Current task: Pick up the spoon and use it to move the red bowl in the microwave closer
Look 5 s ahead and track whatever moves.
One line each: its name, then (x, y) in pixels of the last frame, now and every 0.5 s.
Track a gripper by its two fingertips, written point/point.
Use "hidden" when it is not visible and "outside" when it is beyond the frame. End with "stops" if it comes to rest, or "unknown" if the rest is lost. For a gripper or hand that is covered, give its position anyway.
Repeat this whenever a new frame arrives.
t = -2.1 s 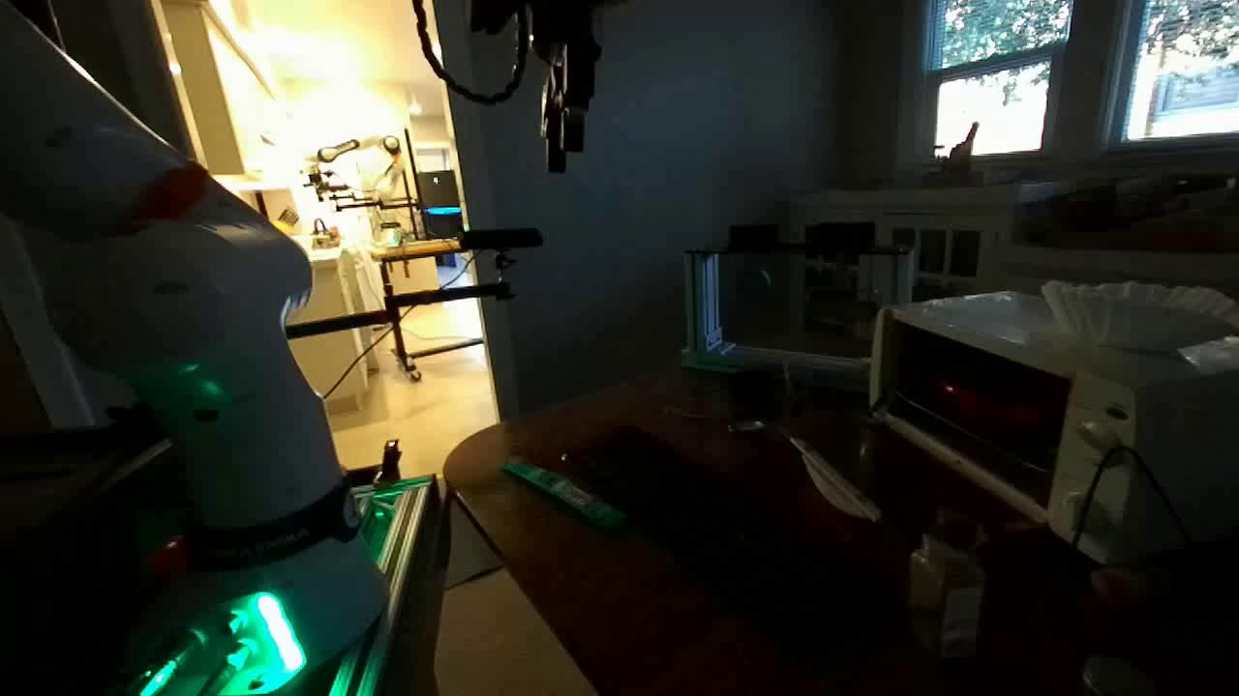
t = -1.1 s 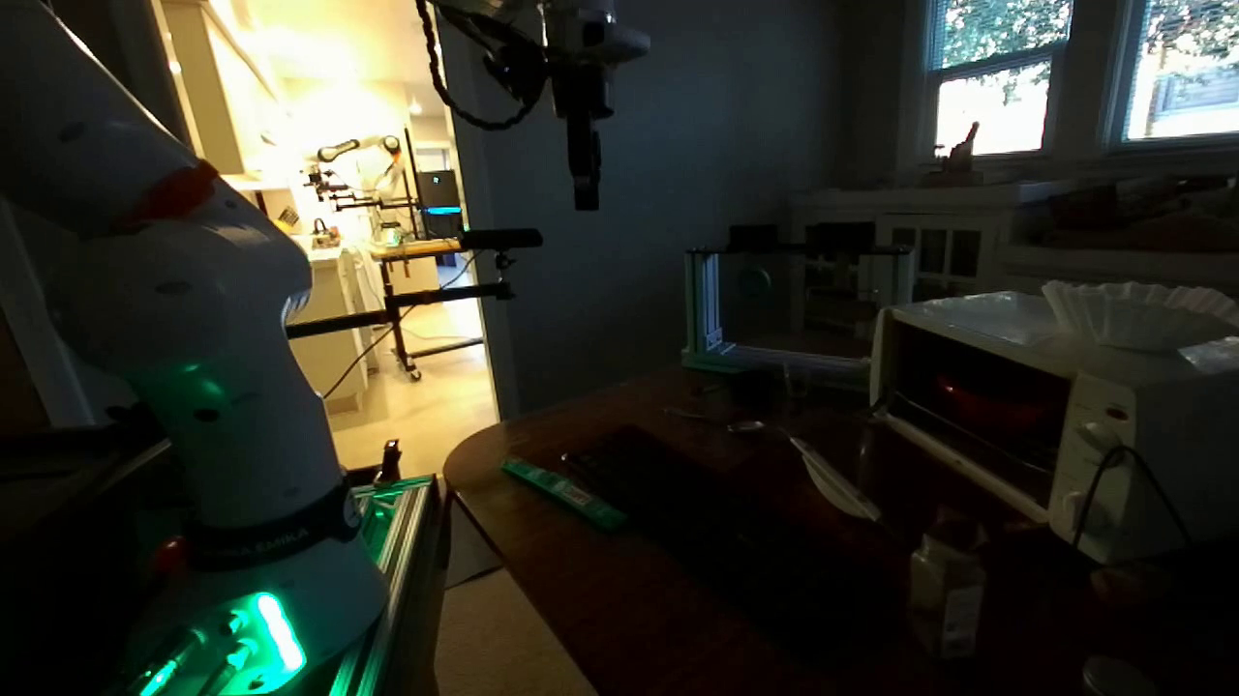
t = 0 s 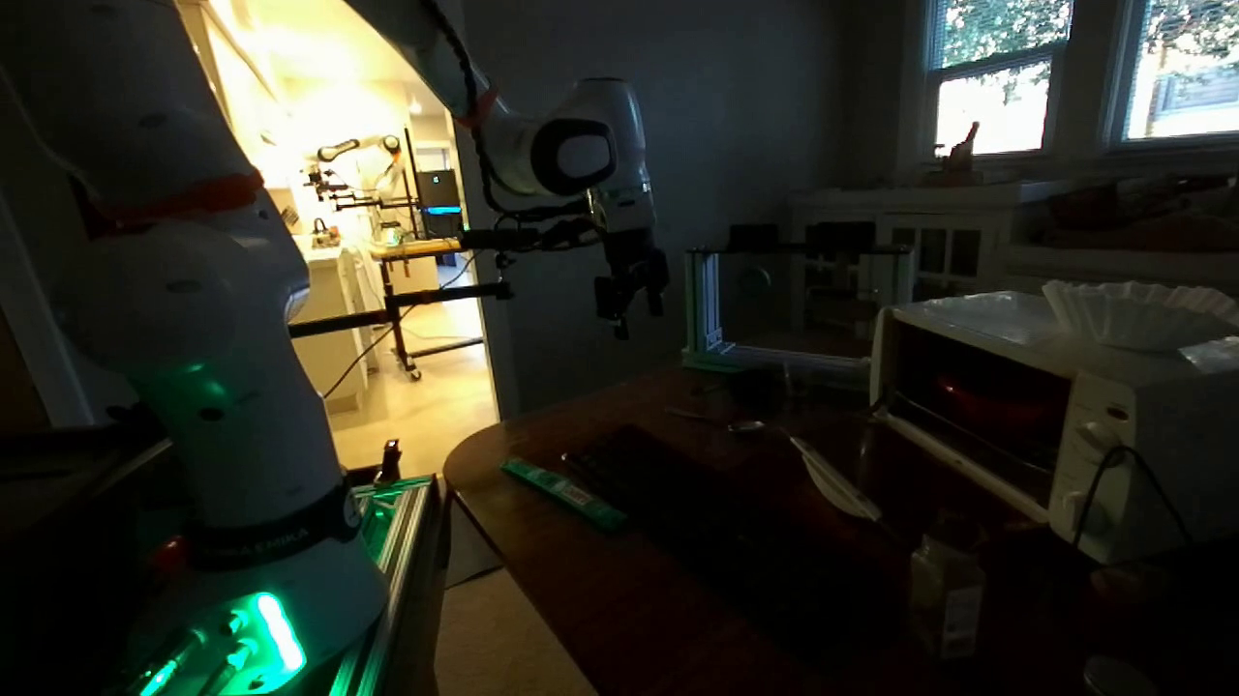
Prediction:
black robot gripper: (621, 336)/(656, 315) (623, 356)/(658, 333) (643, 379)/(682, 359) (660, 396)/(703, 379) (670, 406)/(712, 389) (677, 414)/(721, 397) (676, 416)/(723, 400) (682, 413)/(726, 395) (687, 411)/(728, 391) (682, 413)/(729, 397) (678, 415)/(730, 403)

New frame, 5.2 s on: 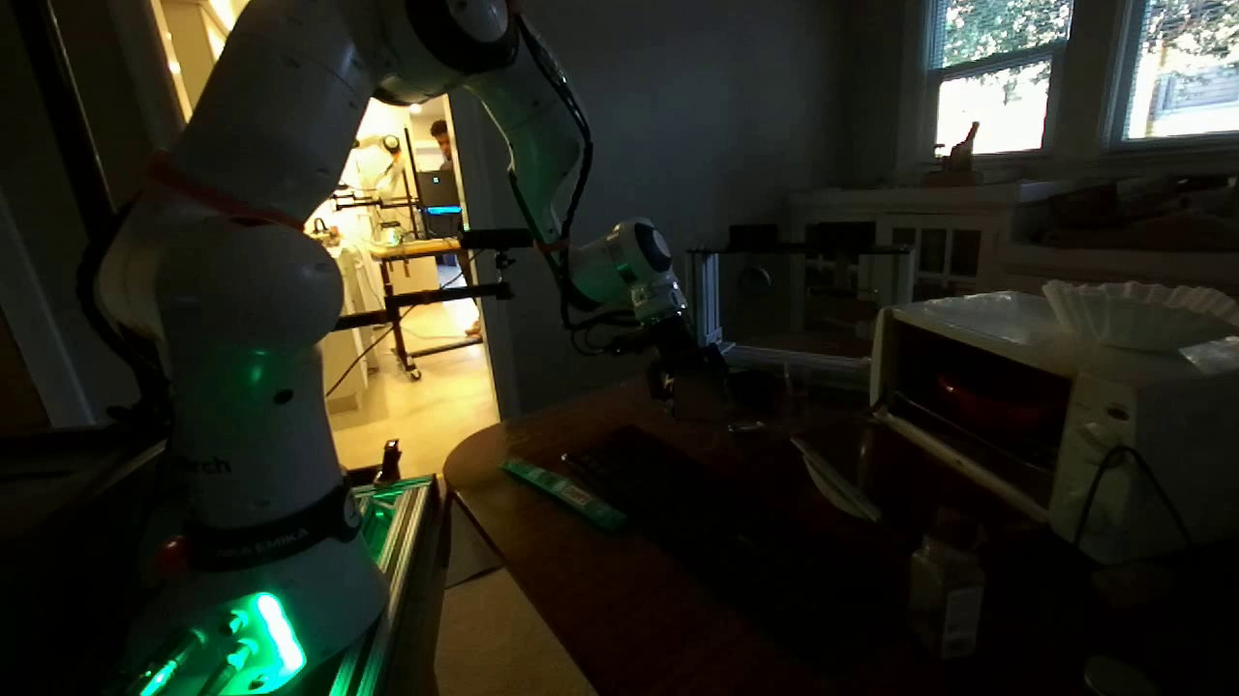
metal spoon: (718, 420) (718, 420) (718, 420) (718, 420) (718, 420) (718, 420) (718, 420) (719, 420) (728, 411) (742, 395) (770, 369)
black robot gripper: (676, 416)/(730, 406) (682, 419)/(732, 406) (686, 421)/(733, 406) (686, 423)/(730, 408) (698, 426)/(729, 413) (711, 421)/(721, 418) (712, 421)/(720, 418) (714, 421)/(721, 418) (722, 413)/(729, 409) (735, 396)/(743, 393) (762, 371)/(769, 367)

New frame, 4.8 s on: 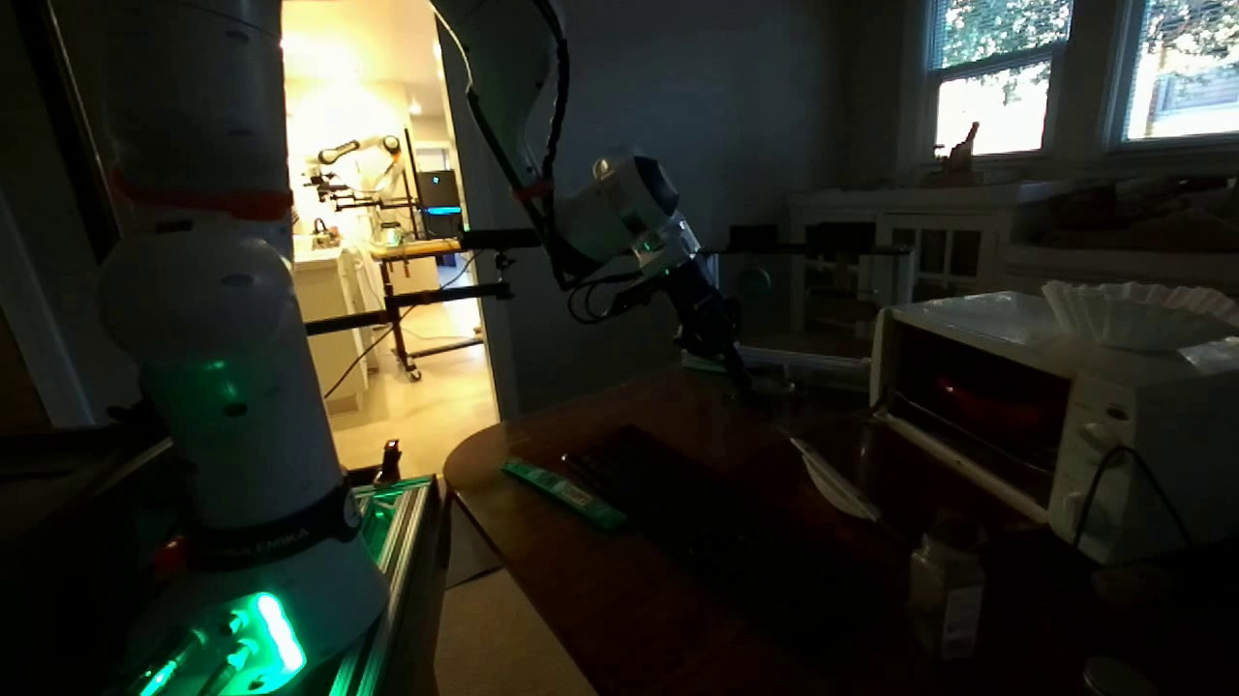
metal spoon: (751, 385) (798, 346) (838, 313) (839, 317) (846, 338) (863, 358) (886, 357) (908, 356) (926, 357) stops
black robot gripper: (743, 387)/(751, 383) (789, 347)/(797, 343) (829, 313)/(836, 309) (830, 317)/(838, 313) (838, 338)/(846, 334) (856, 358)/(863, 354) (878, 357)/(886, 353) (900, 356)/(908, 352) (919, 357)/(926, 353) stops

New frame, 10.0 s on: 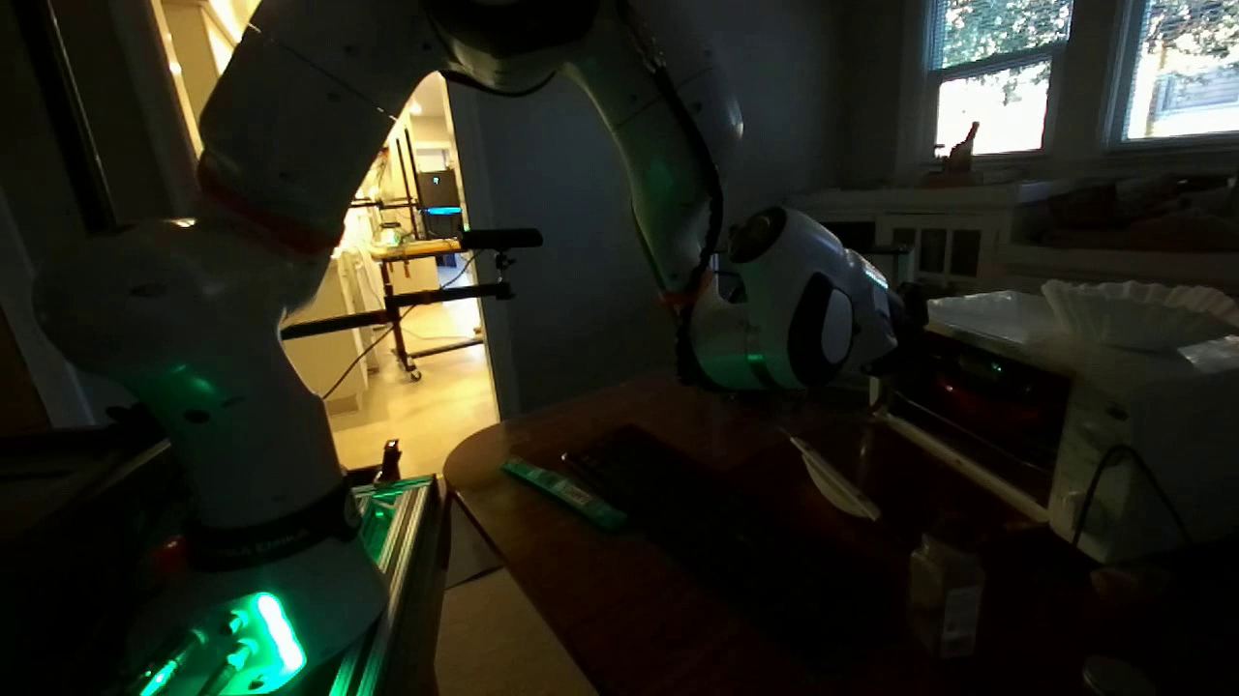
red bowl: (991, 404) (991, 404) (989, 404) (984, 403) (979, 402) (974, 400) (970, 400) stops

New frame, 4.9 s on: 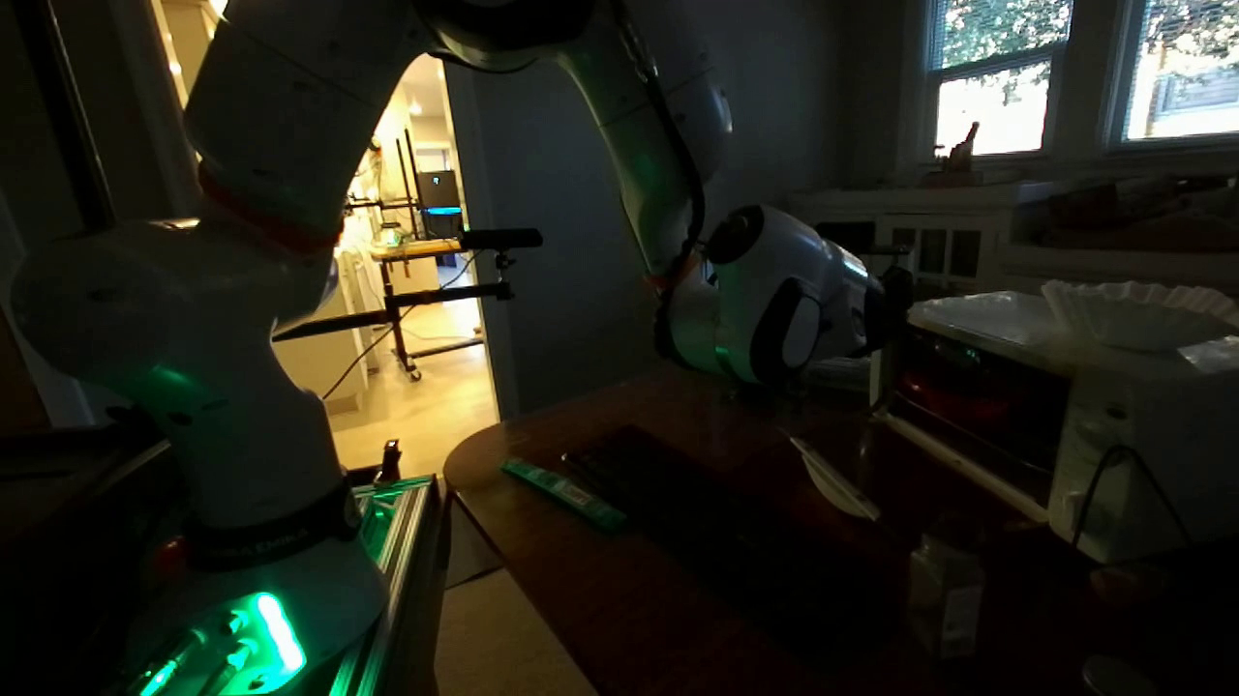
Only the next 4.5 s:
metal spoon: (939, 352) (929, 353) (916, 355) (886, 345) (847, 333) (830, 329) (812, 325) (789, 347) (753, 376) (747, 389)
black robot gripper: (929, 346)/(937, 342) (918, 348)/(926, 344) (904, 352)/(912, 348) (875, 343)/(883, 339) (835, 331)/(843, 327) (816, 327)/(824, 323) (797, 323)/(805, 319) (775, 346)/(782, 342) (738, 376)/(746, 372) (733, 389)/(741, 385)

